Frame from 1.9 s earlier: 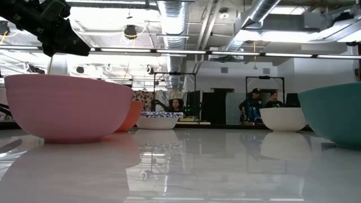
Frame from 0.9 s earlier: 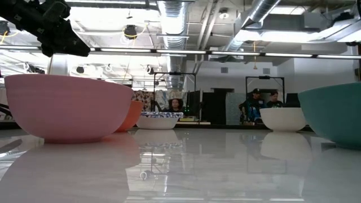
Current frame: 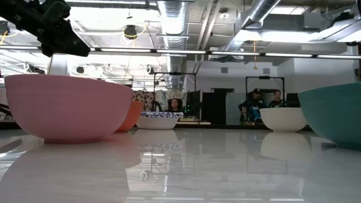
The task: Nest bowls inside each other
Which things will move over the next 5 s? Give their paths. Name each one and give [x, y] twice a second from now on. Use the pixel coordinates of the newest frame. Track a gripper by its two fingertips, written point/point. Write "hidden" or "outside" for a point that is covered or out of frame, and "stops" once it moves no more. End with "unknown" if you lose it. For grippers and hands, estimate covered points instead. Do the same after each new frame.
blue-patterned paper bowl: hidden hidden hidden hidden hidden hidden hidden [322, 8] [265, 22] [209, 36] [178, 50]
robot's right gripper: outside outside outside outside outside outside outside [356, 28]/[356, 29] [245, 49]/[245, 49] [200, 51]/[200, 51] [198, 59]/[198, 59]

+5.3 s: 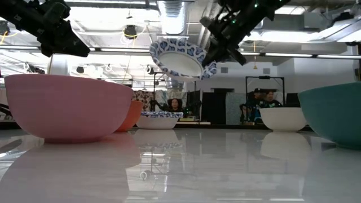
blue-patterned paper bowl: [183, 60] [174, 70] [165, 81] [154, 90] [157, 101] [157, 104] [156, 105] [155, 111] [158, 109] [159, 109] [160, 111]
robot's right gripper: [202, 66]/[202, 66] [204, 67]/[204, 67] [184, 85]/[184, 85] [166, 92]/[166, 92] [171, 104]/[171, 104] [172, 105]/[172, 105] [171, 105]/[171, 106] [170, 115]/[170, 116] [170, 110]/[170, 110] [173, 112]/[173, 112] [173, 115]/[173, 115]

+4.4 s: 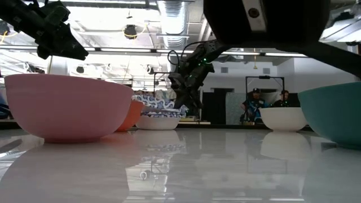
blue-patterned paper bowl: [159, 109] [160, 111] [160, 113] [161, 113] [162, 113] [163, 113] [164, 115] [164, 117] stops
robot's left gripper: [86, 57]/[88, 55] [86, 57]/[88, 55] [86, 57]/[88, 55] [86, 57]/[88, 55] [86, 57]/[88, 55] [86, 57]/[88, 55] [86, 57]/[88, 55] [86, 57]/[88, 55] [85, 57]/[88, 55] [94, 54]/[98, 54] [106, 69]/[108, 68]
robot's right gripper: [173, 111]/[173, 112] [172, 115]/[173, 115] [173, 116]/[173, 116] [172, 115]/[173, 116] [167, 114]/[170, 116] [167, 112]/[172, 115] [166, 109]/[171, 112] [168, 108]/[172, 109] [171, 87]/[175, 88] [200, 64]/[203, 66] [211, 48]/[212, 52]

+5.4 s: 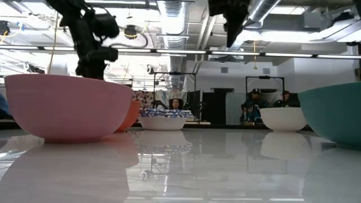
light orange bowl: hidden hidden hidden hidden hidden hidden hidden [134, 86] [142, 79] [148, 74] [154, 69]
robot's left gripper: [100, 92]/[102, 91] [89, 103]/[91, 102] [88, 108]/[89, 108] [87, 108]/[88, 108] [90, 108]/[90, 108] [91, 107]/[91, 107] [111, 91]/[111, 91] [124, 78]/[124, 78] [124, 72]/[124, 72] [128, 64]/[128, 64] [129, 58]/[129, 58]
robot's right gripper: [229, 43]/[228, 48] [242, 53]/[241, 57] [243, 55]/[242, 59] [241, 54]/[240, 58] [241, 54]/[240, 58] [237, 54]/[237, 58] [235, 53]/[235, 57] [215, 54]/[212, 57] [196, 71]/[192, 72] [184, 53]/[177, 51] [188, 52]/[181, 50]

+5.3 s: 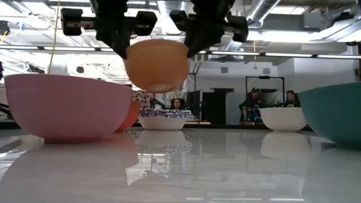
light orange bowl: [157, 65] [162, 72] [168, 79] [173, 83] [172, 79] [169, 75] [168, 85] [166, 90] [163, 89] [162, 88] [163, 96]
robot's left gripper: [129, 57]/[129, 57] [133, 58]/[133, 58] [144, 59]/[134, 62] [130, 61]/[123, 64] [115, 20]/[113, 19] [109, 11]/[109, 10] [108, 14]/[108, 13] [106, 24]/[108, 23] [105, 29]/[107, 27] [101, 23]/[102, 21] [100, 24]/[101, 22]
robot's right gripper: [189, 57]/[184, 55] [189, 74]/[189, 74] [189, 77]/[189, 77] [188, 77]/[188, 77] [184, 76]/[184, 76] [177, 73]/[177, 73] [174, 84]/[174, 84] [174, 90]/[174, 90] [171, 88]/[170, 88] [172, 88]/[172, 88] [171, 92]/[171, 92]

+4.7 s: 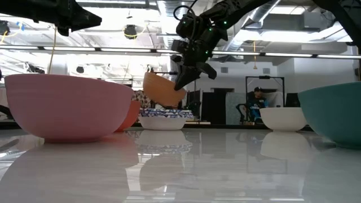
light orange bowl: [164, 90] [163, 100] [162, 107] [161, 108] [162, 111] stops
robot's left gripper: [100, 24]/[101, 21] [100, 25]/[101, 22] [100, 27]/[101, 25] [100, 29]/[101, 27] [100, 30]/[101, 28] [100, 30]/[101, 28] [100, 32]/[101, 30] [100, 33]/[101, 31] [99, 42]/[99, 39] [93, 49]/[88, 44] [30, 46]/[16, 34]
robot's right gripper: [175, 89]/[174, 89] [171, 100]/[171, 100] [174, 103]/[174, 103] [174, 108]/[173, 108] [176, 111]/[175, 111] [178, 112]/[175, 111] [177, 104]/[172, 103] [193, 96]/[190, 97] [204, 85]/[201, 89] [206, 25]/[200, 32] [211, 5]/[204, 14]

